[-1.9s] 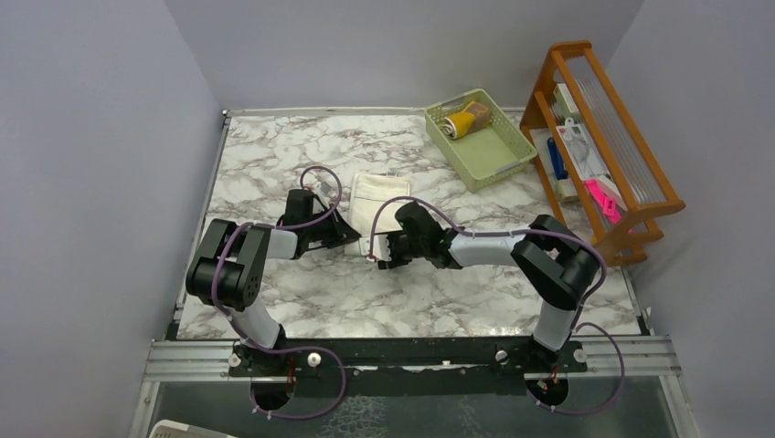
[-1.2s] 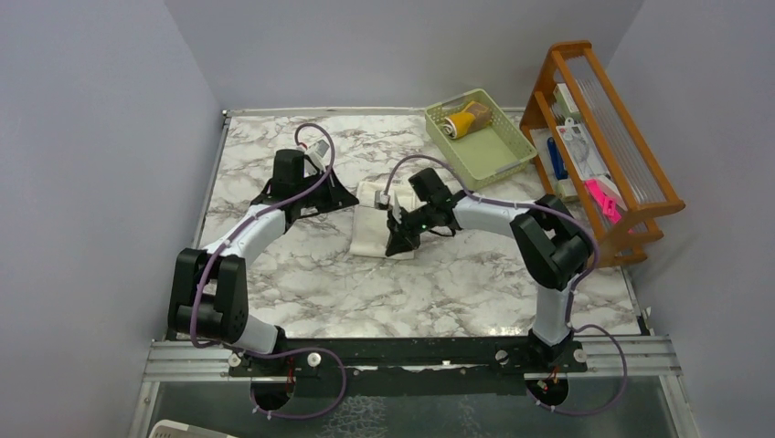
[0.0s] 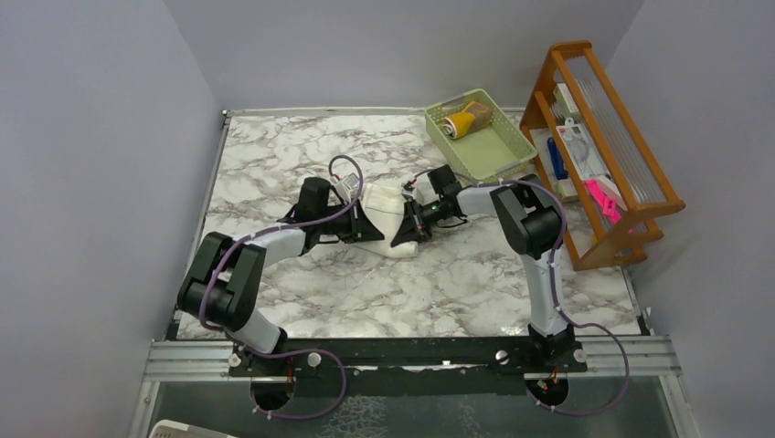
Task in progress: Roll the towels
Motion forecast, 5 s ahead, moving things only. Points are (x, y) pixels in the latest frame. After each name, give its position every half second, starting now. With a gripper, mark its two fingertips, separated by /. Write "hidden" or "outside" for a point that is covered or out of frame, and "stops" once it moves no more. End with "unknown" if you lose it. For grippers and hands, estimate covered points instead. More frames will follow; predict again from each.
robot's right gripper: (394, 246)/(394, 246) (389, 235)/(400, 241) (391, 230)/(403, 228) (380, 235)/(395, 217) (385, 232)/(393, 220) (384, 240)/(390, 229) (383, 242)/(384, 241) (379, 253)/(380, 253) (379, 256)/(380, 255) (381, 252)/(392, 239) (385, 257)/(399, 223)

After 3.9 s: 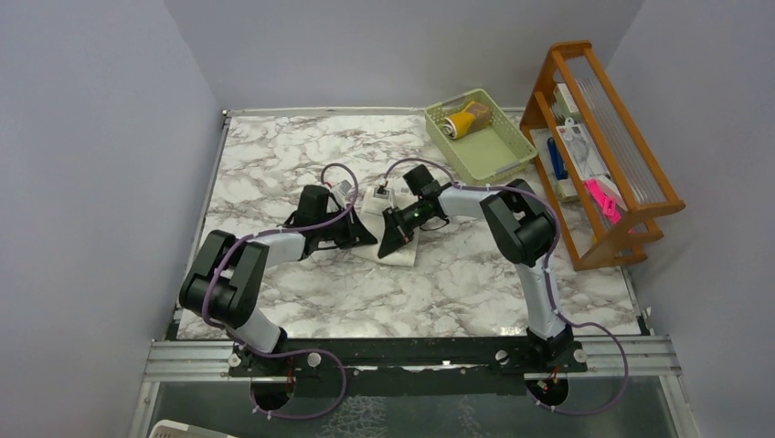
white towel: (389, 227) (389, 225) (389, 222) (389, 219) (389, 219) (388, 219) (385, 225) (381, 246) stops
robot's left gripper: (377, 240)/(377, 240) (378, 237)/(378, 237) (378, 236)/(379, 236) (379, 234)/(379, 234) (380, 233)/(381, 233) (381, 233)/(381, 233) (362, 215)/(362, 215) (346, 206)/(346, 206) (365, 224)/(366, 224) (373, 231)/(373, 231) (374, 235)/(374, 235)
robot's right gripper: (379, 256)/(379, 256) (377, 256)/(383, 250) (392, 223)/(407, 206) (391, 264)/(394, 229) (393, 267)/(390, 245) (389, 251)/(388, 239) (382, 256)/(382, 252) (382, 262)/(382, 259) (380, 259)/(380, 259) (384, 252)/(385, 253) (385, 250)/(386, 251)

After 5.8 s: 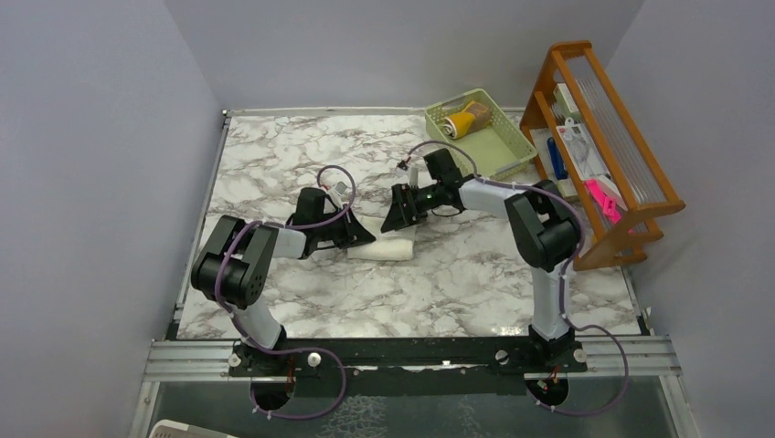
white towel: (380, 244) (380, 243) (379, 242) (378, 240) (390, 224) (398, 229) (398, 230) (398, 229) (398, 211) (378, 170) (365, 141)
robot's left gripper: (375, 239)/(375, 239) (375, 239)/(376, 239) (376, 238)/(376, 238) (361, 229)/(361, 229) (344, 217)/(344, 217) (370, 233)/(380, 227) (374, 231)/(392, 223) (388, 225)/(401, 220) (394, 202)/(396, 202) (377, 163)/(378, 163) (364, 134)/(366, 135)
robot's right gripper: (383, 229)/(395, 227) (371, 248)/(377, 216) (388, 265)/(388, 236) (390, 247)/(392, 240) (397, 228)/(399, 226) (402, 237)/(403, 239) (401, 234)/(402, 236) (401, 233)/(402, 235) (402, 217)/(406, 215) (411, 193)/(409, 189) (408, 142)/(424, 114)

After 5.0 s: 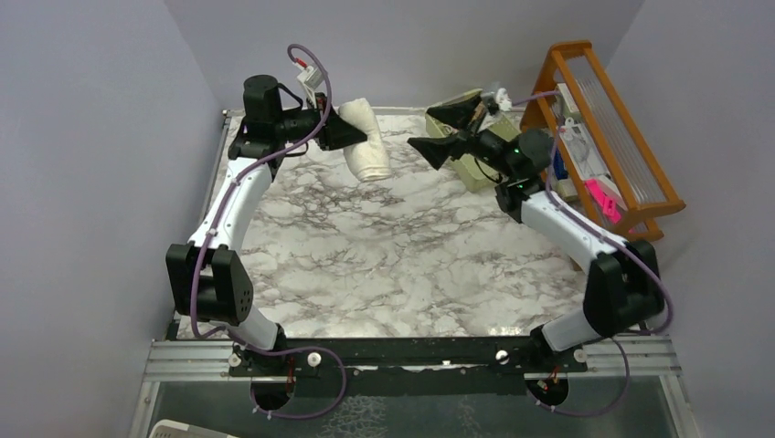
white towel: (364, 140) (375, 154) (385, 168) (385, 165) (383, 159) (381, 155) (411, 145) (482, 126) (476, 127) (475, 131) hidden
robot's left gripper: (364, 133)/(366, 135) (373, 150)/(373, 152) (391, 160)/(391, 163) (388, 155)/(388, 157) (387, 147)/(387, 149) (383, 149)/(385, 153) (314, 109)/(339, 114) (314, 131)/(338, 131) (315, 133)/(338, 133) (317, 139)/(340, 138) (316, 143)/(339, 141)
robot's right gripper: (408, 141)/(425, 113) (407, 170)/(398, 154) (402, 176)/(391, 168) (408, 178)/(394, 167) (398, 178)/(387, 169) (386, 174)/(385, 173) (420, 147)/(421, 147) (475, 131)/(476, 133) (472, 130)/(473, 133) (466, 133)/(480, 157) (474, 114)/(490, 139)

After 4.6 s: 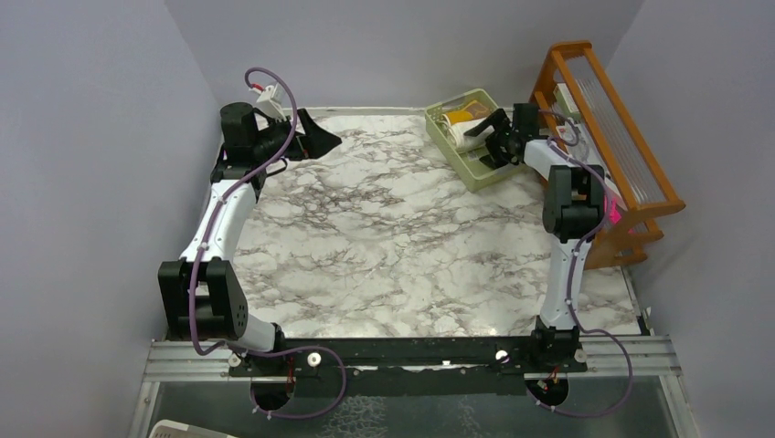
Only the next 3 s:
robot's left gripper: (318, 140)/(340, 138) (313, 144)/(338, 141) (294, 145)/(324, 143) (289, 147)/(321, 147) (286, 141)/(318, 140) (269, 144)/(304, 141) (263, 131)/(300, 127)
robot's right gripper: (467, 135)/(481, 159) (472, 108)/(490, 131) (407, 139)/(437, 135) (414, 142)/(446, 136) (422, 140)/(454, 133) (443, 142)/(476, 134) (420, 128)/(451, 130)

